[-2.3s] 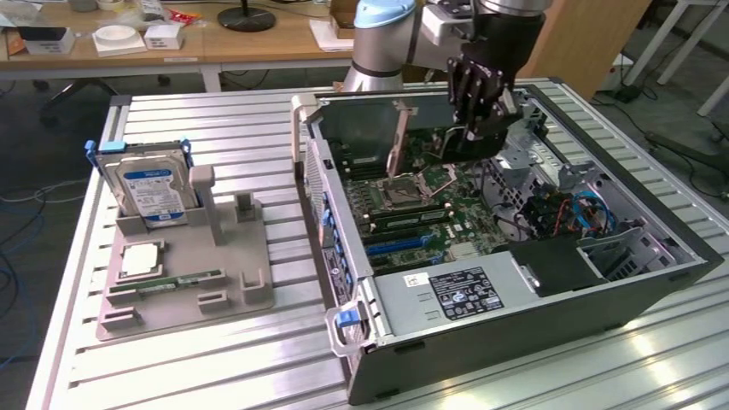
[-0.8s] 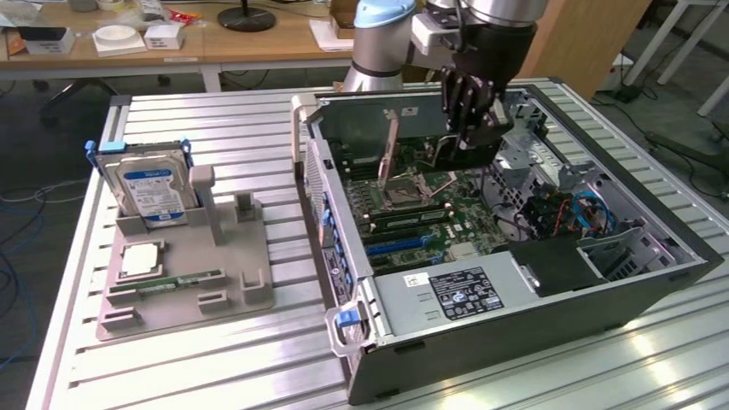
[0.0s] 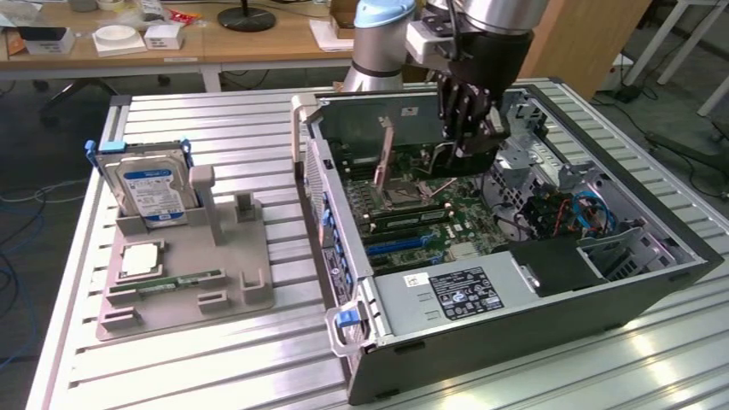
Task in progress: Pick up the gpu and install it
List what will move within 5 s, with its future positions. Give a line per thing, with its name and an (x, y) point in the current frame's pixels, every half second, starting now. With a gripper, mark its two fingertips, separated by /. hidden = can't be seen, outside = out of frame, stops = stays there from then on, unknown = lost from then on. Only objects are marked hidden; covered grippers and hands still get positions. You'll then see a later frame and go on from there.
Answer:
graphics card: (440, 153) (433, 159) (429, 165) (425, 171) (419, 178) (416, 184) (415, 188) (414, 192) (412, 196) (409, 200) (407, 203)
gripper: (447, 159)/(452, 167) (442, 163)/(447, 172) (437, 169)/(442, 178) (433, 176)/(438, 185) (426, 182)/(431, 191) (426, 189)/(430, 198) (425, 192)/(430, 201) (423, 195)/(427, 204) (421, 199)/(425, 208) (418, 203)/(422, 212) (416, 206)/(421, 215)

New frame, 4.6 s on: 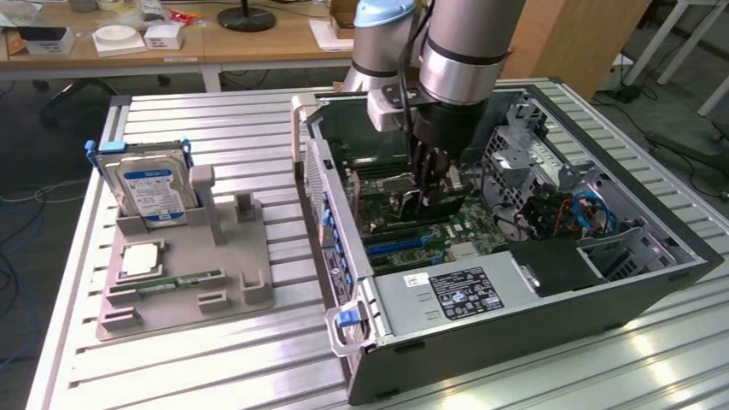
graphics card: (409, 200) (407, 204) (405, 208) (403, 211) (402, 215) (400, 218) stops
gripper: (417, 203)/(422, 212) (416, 207)/(420, 216) (415, 211)/(419, 220) (413, 215)/(418, 224) (411, 218)/(415, 227) (409, 221)/(413, 230) stops

